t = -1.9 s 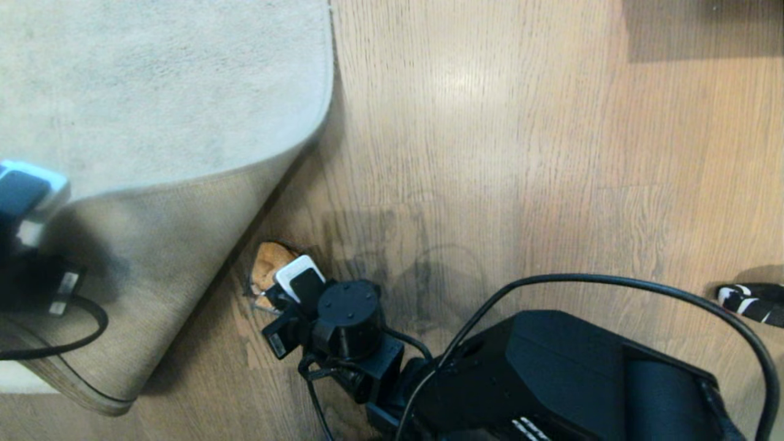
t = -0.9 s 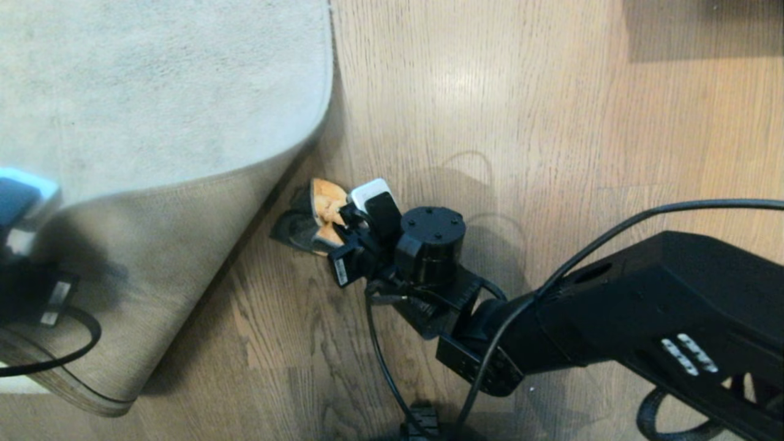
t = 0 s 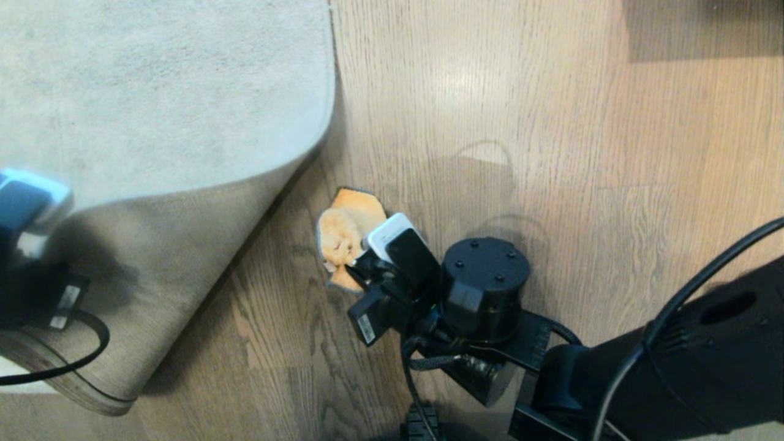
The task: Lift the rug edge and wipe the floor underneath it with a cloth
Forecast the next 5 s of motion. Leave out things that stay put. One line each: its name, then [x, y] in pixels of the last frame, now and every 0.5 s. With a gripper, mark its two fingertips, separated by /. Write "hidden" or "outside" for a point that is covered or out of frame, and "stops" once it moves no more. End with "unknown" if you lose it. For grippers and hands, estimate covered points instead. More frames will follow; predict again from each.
orange and grey cloth: [352, 239] [388, 215] [425, 191] [516, 175] [645, 201] [724, 254] [738, 304] [734, 339] [731, 375] stops
robot's left gripper: [68, 258]/[76, 260] [70, 259]/[78, 261] [68, 259]/[76, 261] [71, 258]/[79, 260] [77, 257]/[85, 259] [80, 258]/[88, 261] [84, 259]/[92, 262] [85, 260]/[93, 263] [86, 260]/[94, 263] [87, 260]/[95, 262] [98, 259]/[106, 262]
robot's right gripper: [350, 261]/[352, 259] [380, 234]/[383, 233] [425, 204]/[428, 202] [537, 177]/[540, 176] [681, 205]/[685, 204] outside outside outside outside outside outside

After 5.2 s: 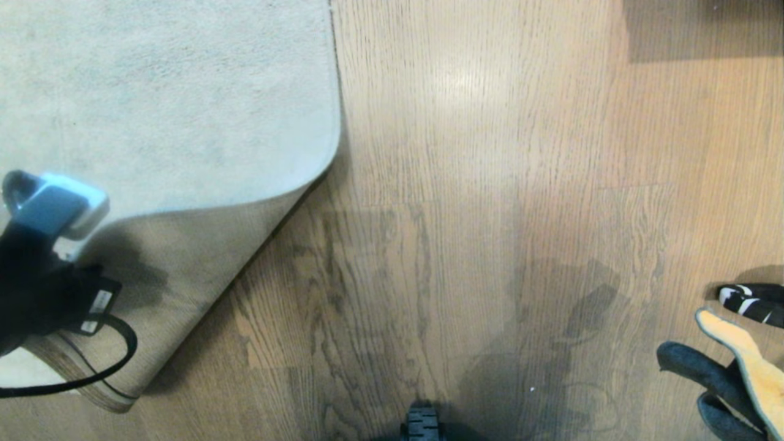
light grey rug: [151, 176] [152, 178] [153, 179] [154, 179] [154, 180] [153, 179] [164, 189] [175, 199] stops
robot's left gripper: [103, 259]/[111, 261] [112, 262]/[120, 265] [129, 267]/[136, 269] [129, 268]/[137, 270] [116, 263]/[161, 278] [108, 249]/[180, 274] [98, 212]/[185, 240] [100, 205]/[192, 234] [153, 254]/[219, 282] [231, 342]/[233, 343] [295, 400]/[296, 401]

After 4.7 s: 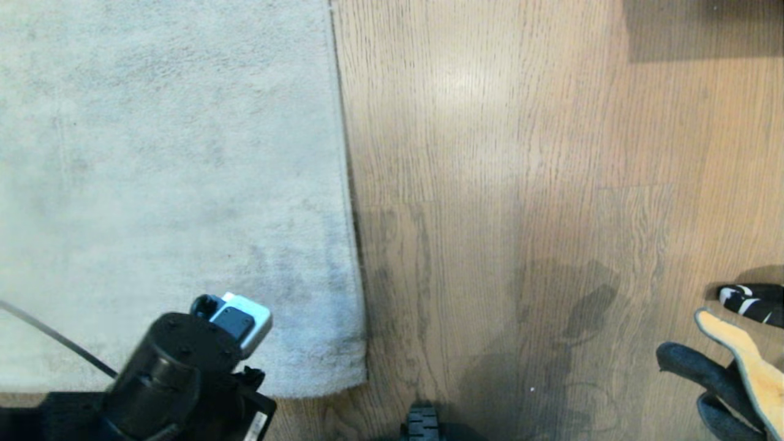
robot's left gripper: [267, 374]/[268, 375] [320, 398]/[322, 399] [311, 408]/[312, 409] [305, 391]/[306, 391] [299, 382]/[301, 382] [317, 368]/[319, 368] [329, 361]/[330, 361] [324, 358]/[325, 358] [290, 354]/[292, 355] [265, 345]/[267, 345] [225, 345]/[227, 345]

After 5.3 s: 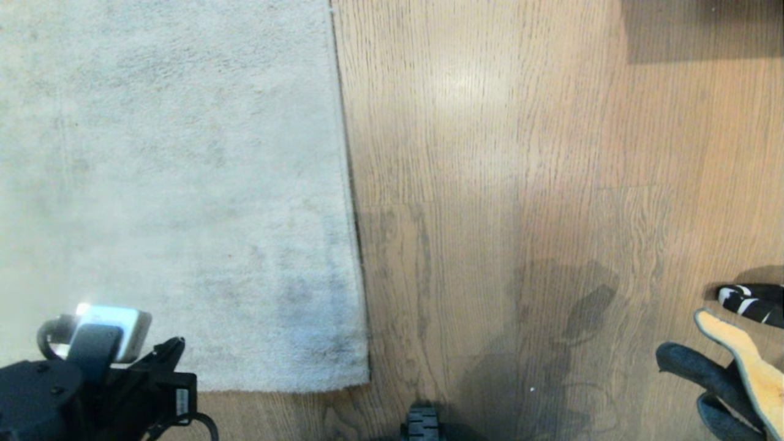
light grey rug: [176, 198] [176, 198] [176, 198] [176, 198] [176, 198] [176, 198] [176, 198] [176, 198] [176, 198] [167, 200] [137, 202]
robot's left gripper: [191, 338]/[193, 338] [131, 342]/[133, 342] [75, 405]/[77, 405] outside outside outside outside outside stops

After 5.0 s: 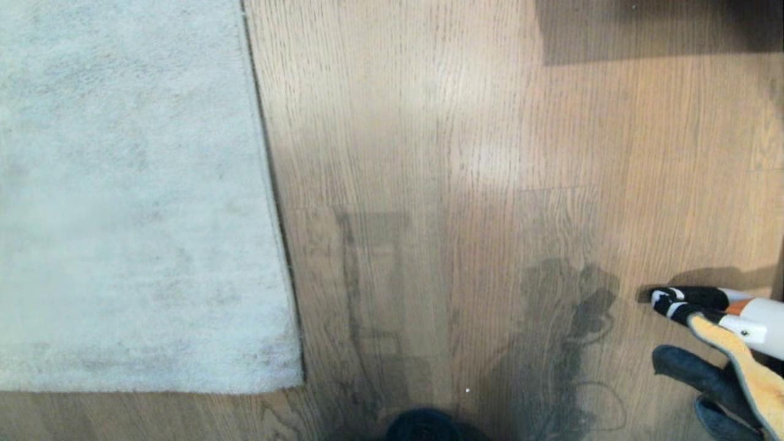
orange and grey cloth: [729, 383] [735, 379] [733, 380] [731, 380] [731, 381] [730, 384] [726, 374] [719, 354] [695, 304] [666, 247] [637, 190]
light grey rug: [137, 202] [118, 203] stops
robot's right gripper: outside outside outside outside outside outside outside outside [761, 330]/[764, 329] [699, 238]/[702, 238] [674, 192]/[677, 192]

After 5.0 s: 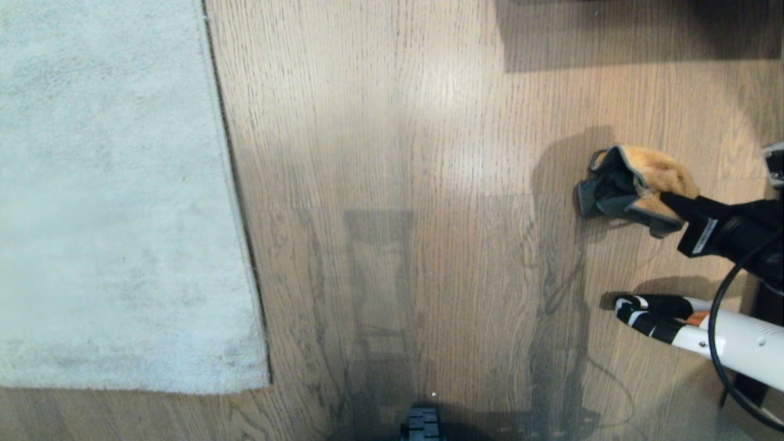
orange and grey cloth: [637, 190] [640, 183] [642, 176] stops
robot's right gripper: [674, 192]/[677, 192] [687, 171]/[689, 170] [685, 170]/[688, 170] [666, 173]/[707, 171] [672, 182]/[734, 178] [694, 220]/[769, 215] [724, 217]/[775, 214] [763, 224]/[765, 223] outside outside outside

